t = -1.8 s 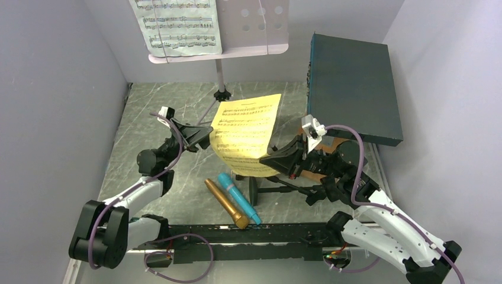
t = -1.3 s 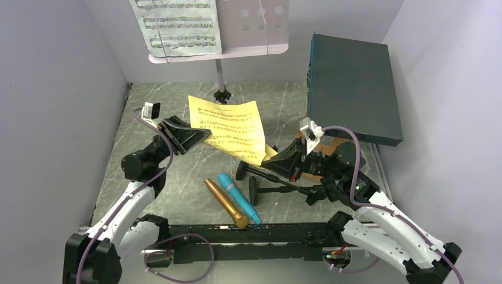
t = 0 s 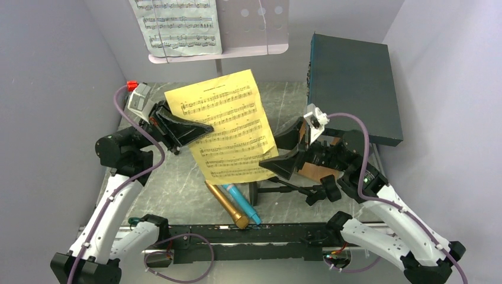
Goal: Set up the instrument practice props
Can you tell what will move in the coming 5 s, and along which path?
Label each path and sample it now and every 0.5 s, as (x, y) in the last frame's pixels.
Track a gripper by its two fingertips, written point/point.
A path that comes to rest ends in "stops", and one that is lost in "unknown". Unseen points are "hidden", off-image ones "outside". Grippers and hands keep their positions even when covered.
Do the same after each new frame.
yellow sheet music: (225, 128) (228, 124) (231, 105) (222, 50) (197, 34) (200, 27) (204, 24) (206, 23) stops
robot's left gripper: (212, 126)/(212, 126) (214, 127)/(214, 127) (215, 105)/(215, 118) (209, 66)/(209, 66) (185, 24)/(185, 24) (192, 18)/(192, 18) (185, 12)/(185, 12) (190, 12)/(190, 12) (192, 10)/(192, 10) stops
robot's right gripper: (259, 161)/(264, 142) (254, 139)/(253, 129) (261, 102)/(261, 102) (269, 61)/(274, 52) (269, 15)/(282, 9) (264, 10)/(269, 8) (261, 7)/(264, 6) (258, 9)/(258, 9) (256, 9)/(257, 9) (262, 14)/(278, 9) (265, 3)/(280, 0)

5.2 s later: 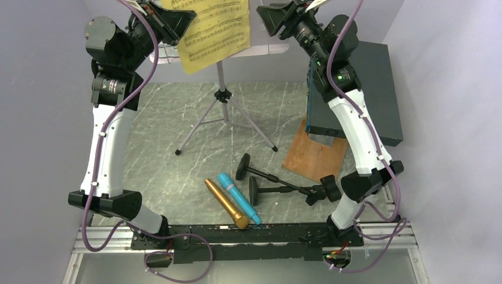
yellow sheet music: (209, 23) (212, 22) (221, 20) (232, 17) (242, 16) stops
robot's left gripper: (194, 12)/(194, 12) (196, 11)/(196, 11) (205, 9)/(205, 9) (214, 2)/(214, 2) (227, 5)/(227, 5) (222, 6)/(230, 10) (192, 18)/(212, 22) (191, 88)/(208, 93) (235, 166)/(251, 166) (249, 150)/(265, 153) (238, 153)/(258, 158)
robot's right gripper: (259, 7)/(271, 4) (260, 6)/(261, 6) (262, 10)/(263, 10) (265, 12)/(265, 12) (264, 13)/(265, 12) (271, 21)/(280, 17) (276, 57)/(285, 52) (233, 157)/(240, 148) (265, 156)/(276, 146) (275, 152)/(289, 143) (274, 154)/(288, 145)

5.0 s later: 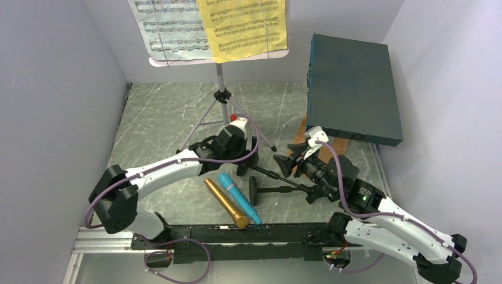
black microphone stand: (277, 177) (274, 180) (259, 155) (242, 152) (231, 142) (222, 134) (224, 134) (238, 143) (237, 152) stops
robot's left gripper: (236, 154)/(257, 158) (242, 166)/(249, 167) (231, 149)/(234, 149) (220, 156)/(222, 155) (221, 153)/(222, 151) (214, 149)/(215, 147) (213, 151)/(214, 147) (189, 174)/(202, 158) (206, 199)/(215, 184) (210, 197)/(215, 189) (210, 198)/(216, 187)
robot's right gripper: (274, 154)/(288, 145) (281, 152)/(295, 143) (285, 151)/(299, 140) (288, 143)/(306, 128) (259, 146)/(278, 128) (220, 137)/(237, 126) (216, 117)/(217, 116) (227, 132)/(228, 130) (224, 142)/(225, 140) (224, 144)/(237, 128) (243, 149)/(259, 130)

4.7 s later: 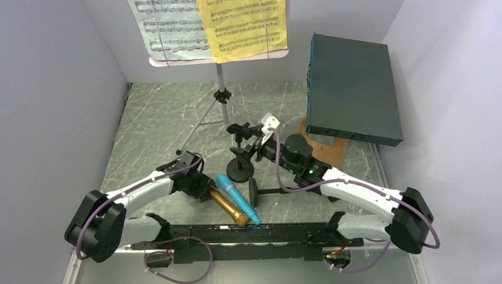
gold microphone: (225, 204) (226, 203) (224, 193) (223, 182) (222, 182) (219, 190) (216, 195) (215, 200) (215, 181) (212, 168) (213, 167)
robot's left gripper: (210, 198)/(215, 188) (210, 196)/(214, 189) (194, 176)/(198, 171) (208, 164)/(214, 161) (218, 164)/(224, 164) (221, 172)/(226, 172) (222, 176)/(227, 176) (197, 154)/(218, 156) (182, 135)/(200, 147) (205, 141)/(214, 160) (217, 144)/(221, 153)
robot's right gripper: (230, 148)/(246, 129) (250, 149)/(268, 129) (249, 154)/(265, 131) (233, 192)/(236, 161) (239, 194)/(233, 172) (230, 194)/(214, 188) (215, 194)/(210, 192) (219, 201)/(215, 196) (204, 183)/(206, 172) (208, 177)/(210, 169) (207, 175)/(209, 167)

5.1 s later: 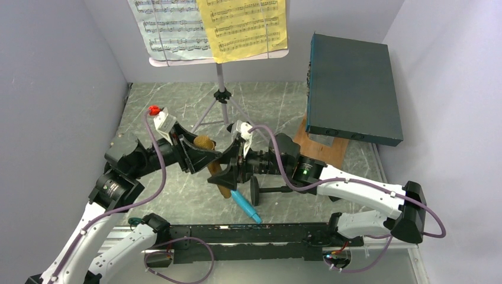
black microphone stand: (239, 153) (239, 153) (239, 153) (238, 154) (230, 156) (228, 158) (231, 157) (234, 155) stops
gold microphone: (213, 166) (199, 161) (197, 160) (197, 163) stops
blue microphone: (238, 198) (238, 198) (238, 198) (237, 199) (231, 207) (222, 222) (218, 227) stops
robot's left gripper: (215, 142)/(221, 151) (196, 139)/(207, 144) (193, 139)/(204, 143) (194, 141)/(205, 145) (191, 143)/(203, 147) (190, 142)/(202, 146) (195, 142)/(206, 146) stops
robot's right gripper: (208, 178)/(213, 161) (230, 160)/(244, 136) (246, 139)/(266, 123) (240, 136)/(244, 132) (230, 135)/(230, 135) (217, 142)/(217, 142) (216, 155)/(227, 139) (230, 159)/(241, 135) (235, 161)/(245, 138) (242, 153)/(256, 132) (240, 144)/(247, 120)

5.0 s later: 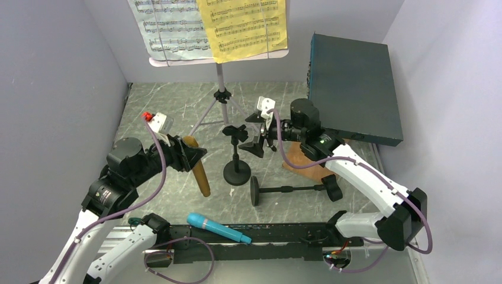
gold microphone: (197, 166) (198, 166) (204, 140) (219, 128) (229, 129) (231, 131) (229, 124) (232, 122) (228, 127) (225, 129) (227, 125)
robot's left gripper: (196, 144)/(206, 149) (197, 144)/(208, 149) (203, 119)/(214, 127) (229, 109)/(236, 123) (249, 114)/(254, 130) (250, 113)/(257, 129) (245, 99)/(254, 111) (246, 101)/(255, 114) (242, 109)/(250, 122) (239, 109)/(250, 125) (215, 121)/(233, 139)
robot's right gripper: (239, 146)/(245, 121) (234, 145)/(238, 124) (234, 137)/(235, 131) (233, 139)/(234, 131) (232, 140)/(233, 131) (235, 140)/(236, 132) (236, 139)/(238, 132) (237, 139)/(240, 131) (233, 148)/(239, 129) (233, 151)/(241, 127) (230, 141)/(238, 119)

